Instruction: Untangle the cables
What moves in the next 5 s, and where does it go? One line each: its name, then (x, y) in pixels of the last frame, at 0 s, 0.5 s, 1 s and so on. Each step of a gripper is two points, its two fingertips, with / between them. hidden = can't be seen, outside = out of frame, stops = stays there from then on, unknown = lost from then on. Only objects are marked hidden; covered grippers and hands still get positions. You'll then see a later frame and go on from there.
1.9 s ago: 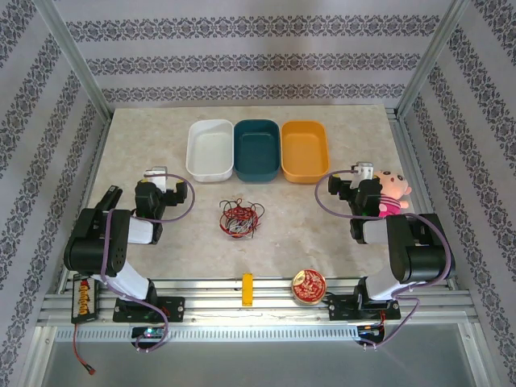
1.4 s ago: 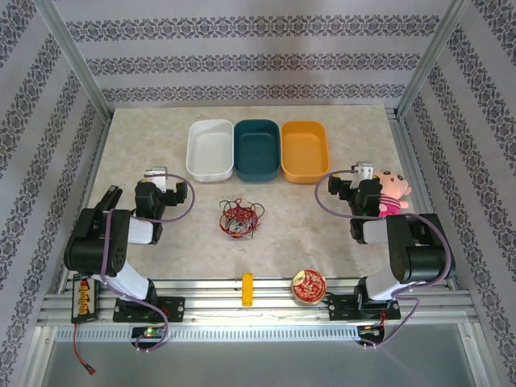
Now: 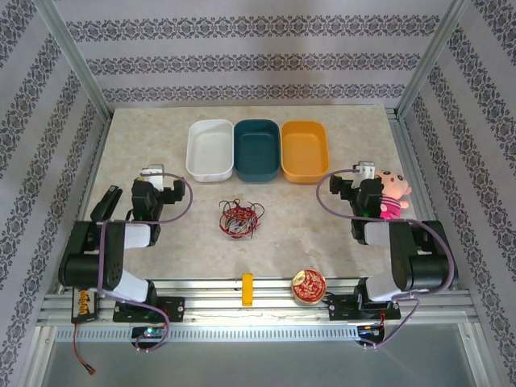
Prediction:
bundle of red, black and white cables: (241, 219) (241, 219) (241, 219) (241, 219) (241, 219) (241, 219) (240, 219) (240, 217) (239, 214) (240, 214) (259, 214)
robot's left gripper: (150, 177)/(177, 177) (136, 167)/(165, 162) (188, 210)/(211, 207) (203, 222)/(223, 219) (215, 225)/(230, 224) (215, 222)/(228, 221) (218, 221)/(229, 220) (222, 219)/(225, 219) (210, 209)/(211, 209) (201, 212)/(203, 212) (200, 209)/(201, 209)
robot's right gripper: (338, 173)/(366, 174) (351, 154)/(381, 162) (287, 192)/(312, 193) (267, 211)/(279, 212) (254, 215)/(261, 215) (249, 216)/(255, 216) (249, 220)/(252, 220) (251, 218)/(251, 218) (259, 214)/(259, 214) (266, 214)/(266, 214) (288, 217)/(288, 217)

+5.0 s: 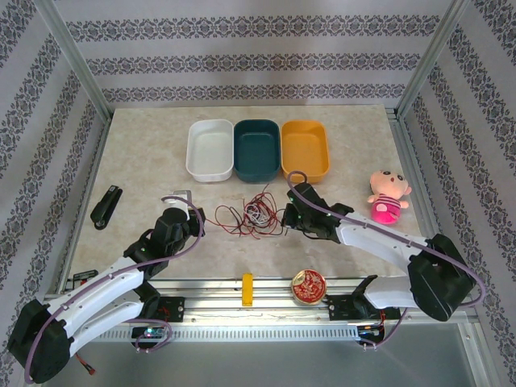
red cable: (235, 220) (231, 219) (229, 217) (231, 216) (229, 214) (223, 203) (210, 184) (191, 178) (195, 163) (202, 144) (200, 134)
red cable: (243, 223) (238, 228) (235, 232) (235, 233) (236, 233) (236, 235) (236, 239) stops
bundle of red, black and white cables: (259, 214) (263, 215) (266, 216) (265, 217) (267, 218) (270, 219) (272, 219) (273, 219) stops
robot's left gripper: (200, 209)/(201, 209) (192, 200)/(192, 200) (191, 202)/(191, 202) (196, 200)/(196, 200) (197, 198)/(197, 198) (188, 185)/(188, 185) (171, 165)/(171, 165) (152, 144)/(152, 144) (160, 110)/(160, 110) (171, 75)/(171, 75) (175, 71)/(175, 71)
robot's right gripper: (288, 217)/(288, 217) (298, 217)/(298, 217) (287, 211)/(298, 213) (252, 209)/(276, 203) (245, 219)/(272, 208) (271, 218)/(279, 215) (273, 219)/(279, 217) (272, 218)/(279, 216) (260, 212)/(284, 207) (259, 207)/(289, 202) (266, 201)/(297, 198)

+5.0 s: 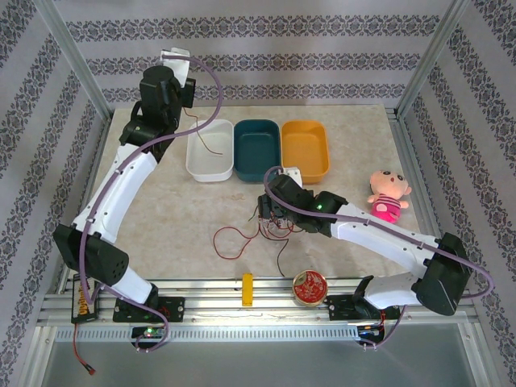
red cable: (200, 134) (206, 143) (216, 143) (218, 147) (220, 151) (220, 151) (221, 152) (218, 153) (216, 153) stops
bundle of red, black and white cables: (276, 223) (275, 221) (275, 219) (275, 219) (275, 219) (275, 219) (274, 213) stops
robot's left gripper: (175, 70)/(175, 70) (191, 96)/(191, 96) (205, 121)/(205, 121) (204, 144)/(204, 144) (203, 143)/(212, 146) (192, 135)/(215, 141) (202, 148)/(220, 154) (217, 161)/(230, 171) (222, 164)/(230, 170) (224, 161)/(225, 162) (221, 154)/(221, 154)
robot's right gripper: (266, 202)/(297, 199) (273, 214)/(299, 213) (280, 241)/(298, 241) (280, 248)/(295, 248) (280, 252)/(292, 252) (285, 253)/(285, 253) (281, 224)/(281, 224) (280, 216)/(280, 216) stops

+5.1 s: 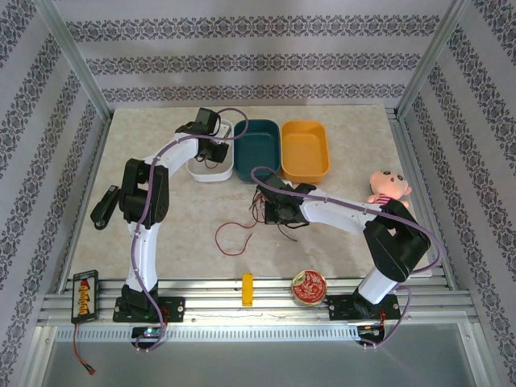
red cable: (238, 234) (238, 234) (238, 234) (238, 234) (238, 234) (238, 234) (238, 234) (236, 231) (226, 219) (210, 214) (202, 201)
robot's left gripper: (219, 155)/(221, 156) (208, 153)/(222, 157) (188, 129)/(211, 133) (172, 140)/(203, 141) (185, 184)/(210, 184) (209, 225)/(224, 226) (214, 231)/(223, 232) (216, 231)/(216, 231) (205, 218)/(205, 218) (186, 210)/(186, 210) (174, 197)/(174, 197)
robot's right gripper: (277, 215)/(277, 215) (273, 216)/(273, 216) (270, 214)/(278, 214) (271, 207)/(284, 207) (273, 202)/(287, 202) (271, 199)/(288, 198) (270, 201)/(292, 201) (270, 201)/(292, 200) (263, 198)/(286, 195) (263, 197)/(281, 195) (271, 204)/(285, 202)

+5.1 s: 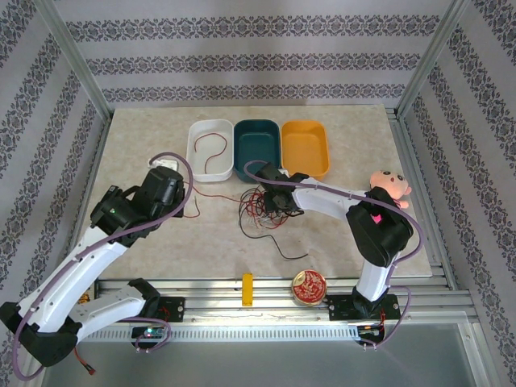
red cable: (201, 198) (181, 184) (195, 162) (199, 146) (206, 143) (212, 147) stops
robot's left gripper: (171, 192)/(171, 192) (155, 175)/(155, 175) (161, 149)/(161, 149) (165, 128)/(165, 128) (178, 124)/(178, 124) (191, 137)/(191, 137) (194, 150)/(195, 150) (191, 155)/(200, 155) (198, 156)/(198, 156) (205, 167)/(206, 167) (199, 154)/(212, 155)

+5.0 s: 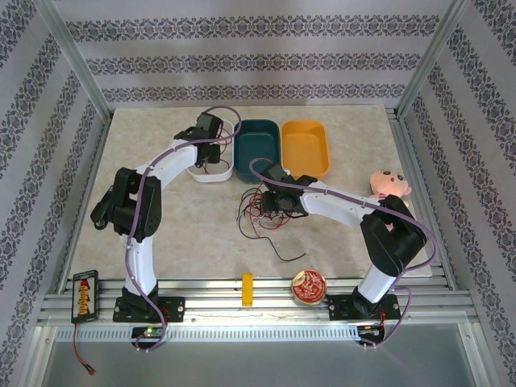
robot's left gripper: (199, 155)/(212, 155) (188, 144)/(214, 144) (210, 200)/(238, 204) (234, 219)/(247, 221) (250, 207)/(258, 208) (250, 206)/(257, 207) (244, 204)/(251, 205) (246, 208)/(250, 209) stops
robot's right gripper: (269, 204)/(284, 203) (270, 198)/(286, 197) (276, 199)/(299, 199) (280, 198)/(309, 202) (285, 196)/(313, 203) stops

